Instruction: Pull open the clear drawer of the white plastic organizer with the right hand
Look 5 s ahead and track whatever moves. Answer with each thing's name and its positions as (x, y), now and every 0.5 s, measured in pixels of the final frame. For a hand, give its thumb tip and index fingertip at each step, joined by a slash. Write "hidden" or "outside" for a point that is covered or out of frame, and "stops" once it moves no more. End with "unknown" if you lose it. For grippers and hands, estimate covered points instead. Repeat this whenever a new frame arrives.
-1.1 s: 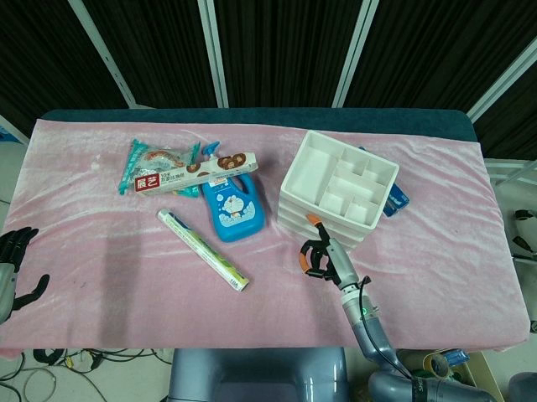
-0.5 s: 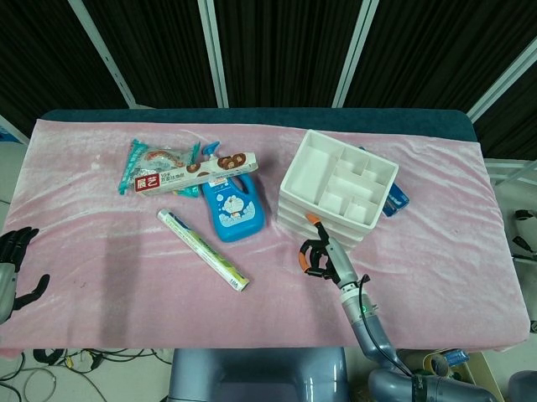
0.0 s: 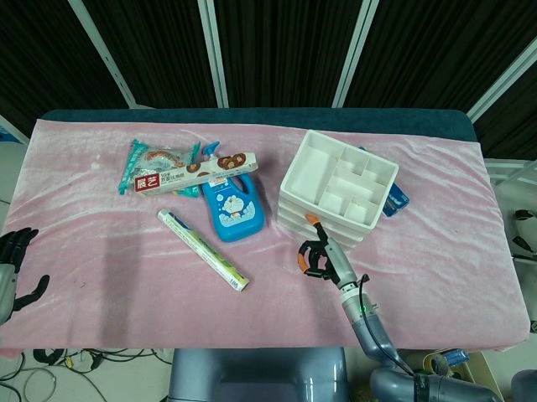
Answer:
white plastic organizer: (336, 188) (335, 189) (334, 192) (333, 194) (327, 199) stops
clear plastic drawer: (331, 200) (330, 200) (327, 203) (321, 210) (315, 218) (311, 225) (308, 232) (305, 237) stops
right robot hand: (300, 255)/(306, 215) (300, 252)/(305, 215) (298, 256)/(300, 219) (289, 268)/(289, 230) (284, 276)/(282, 238) (282, 286)/(279, 246) (280, 293)/(275, 253) (278, 299)/(272, 259) (277, 304)/(271, 265) (286, 310)/(278, 272) (331, 310)/(327, 270)

